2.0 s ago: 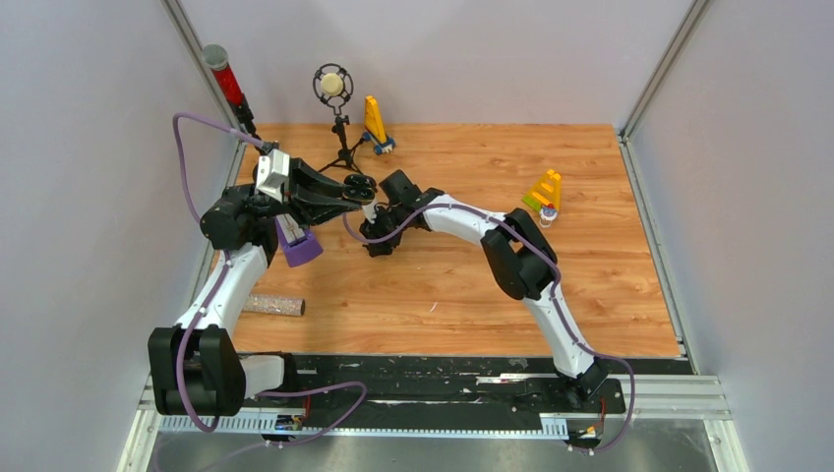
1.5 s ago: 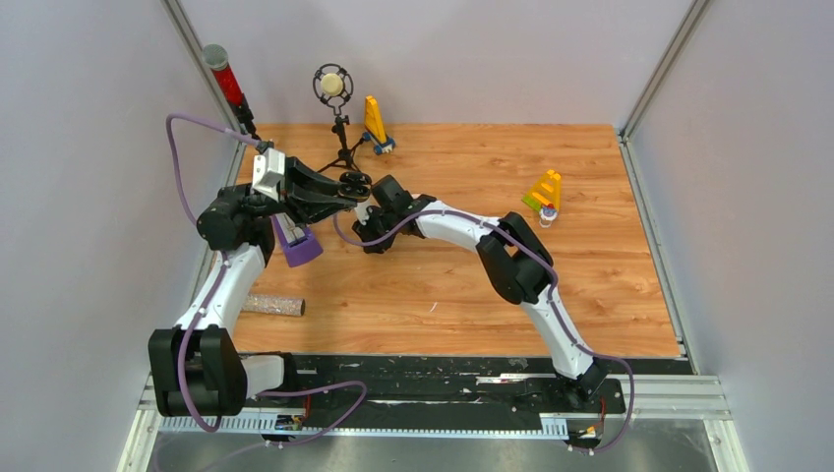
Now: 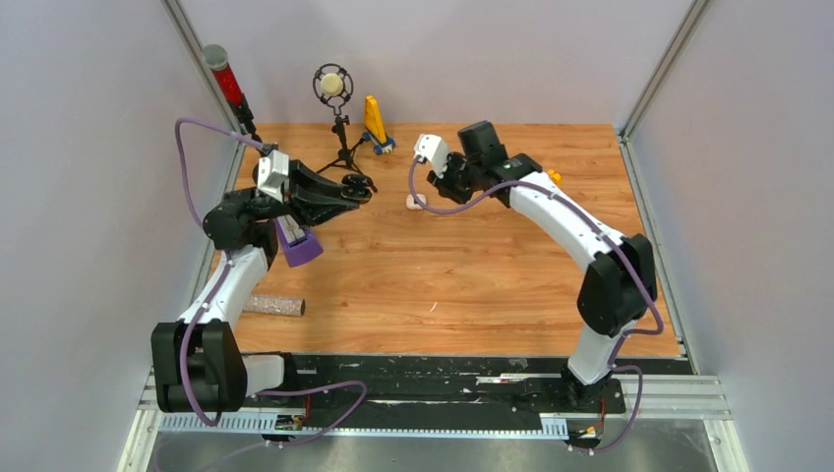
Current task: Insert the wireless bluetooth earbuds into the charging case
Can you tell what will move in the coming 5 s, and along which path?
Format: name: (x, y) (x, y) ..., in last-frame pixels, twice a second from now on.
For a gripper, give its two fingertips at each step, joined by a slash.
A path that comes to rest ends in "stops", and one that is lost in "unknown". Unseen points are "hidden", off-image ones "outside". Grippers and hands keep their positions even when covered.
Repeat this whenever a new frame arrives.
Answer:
black earbud charging case: (358, 188) (369, 188) (379, 189) (389, 191) hidden hidden hidden hidden hidden hidden hidden
robot's left gripper: (357, 193)/(358, 202) (381, 197)/(381, 205) (386, 191)/(387, 198) (390, 201)/(392, 207) (397, 209)/(398, 216) (400, 213)/(401, 220) stops
robot's right gripper: (441, 194)/(443, 189) (444, 145)/(445, 137) (420, 183)/(418, 174) (421, 202)/(417, 195) (422, 215)/(418, 208) (424, 216)/(420, 209) (420, 213)/(416, 207) (420, 217)/(416, 211) (416, 219)/(412, 213) (409, 226)/(404, 220) (409, 201)/(406, 193)

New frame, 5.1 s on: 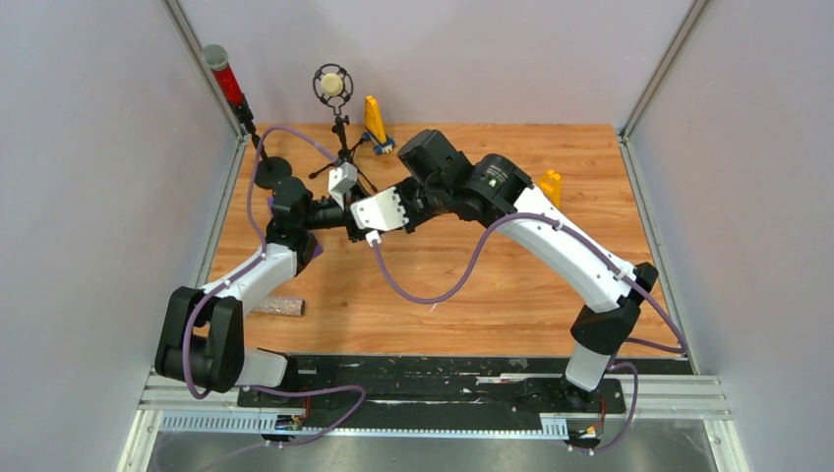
robot's right gripper: (412, 198)/(409, 190) (430, 186)/(430, 177) (419, 210)/(419, 204) (413, 206)/(413, 200) (409, 214)/(409, 208) (409, 212)/(409, 206) stops

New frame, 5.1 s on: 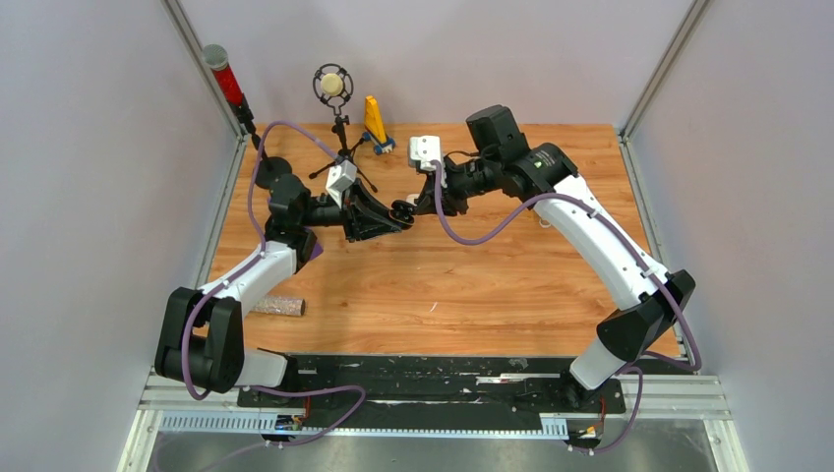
robot's right gripper: (416, 211)/(416, 205) (417, 217)/(417, 211) (417, 220)/(416, 214) (416, 223)/(415, 217) (414, 227)/(413, 218) (411, 221)/(409, 206) (421, 221)/(421, 216) (421, 223)/(420, 218) (417, 217)/(417, 213) (423, 177)/(425, 172) (413, 203)/(414, 198)

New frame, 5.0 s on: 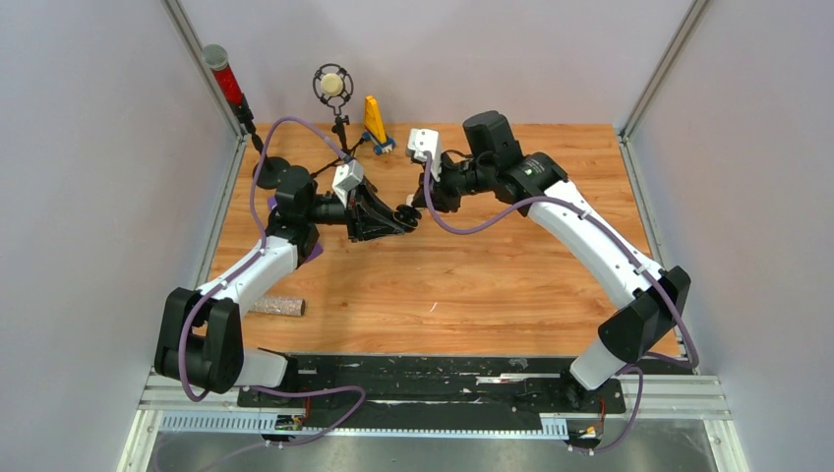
black earbud charging case: (408, 215) (407, 212) (408, 196) (413, 191) (416, 192) (417, 194) (418, 195) (418, 198) (451, 186) (457, 205) (461, 217)
robot's left gripper: (405, 223)/(405, 230) (406, 219)/(405, 226) (408, 198)/(408, 204) (416, 196)/(416, 200) (419, 197)/(419, 200) (422, 200)/(422, 203) (422, 202)/(422, 205) (421, 198)/(424, 209) (405, 195)/(414, 207) (382, 182)/(395, 208) (379, 198)/(388, 227)
robot's right gripper: (413, 204)/(414, 199) (420, 219)/(421, 203) (432, 220)/(434, 201) (419, 207)/(421, 196) (426, 199)/(427, 192) (426, 199)/(424, 192) (422, 200)/(422, 196) (422, 201)/(422, 198) (455, 186)/(456, 184) (461, 206)/(463, 205) (463, 218)/(467, 218)

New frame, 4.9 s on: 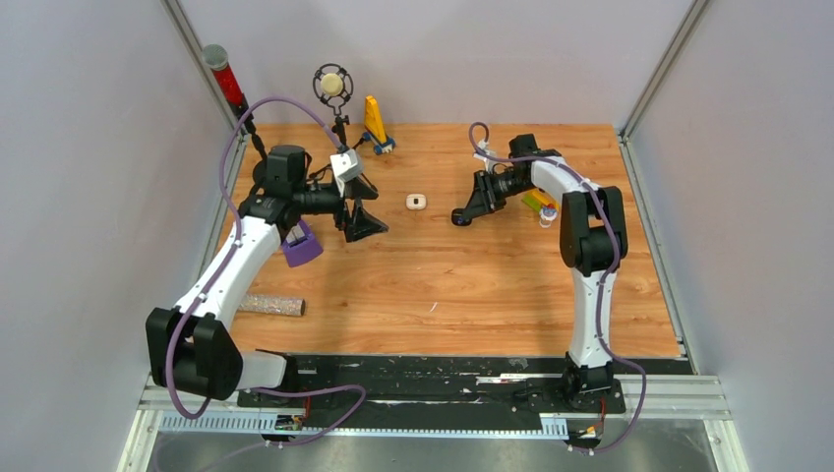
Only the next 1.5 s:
robot's right gripper: (463, 217)/(467, 216) (464, 220)/(468, 220) (466, 215)/(475, 213) (480, 188)/(506, 173)

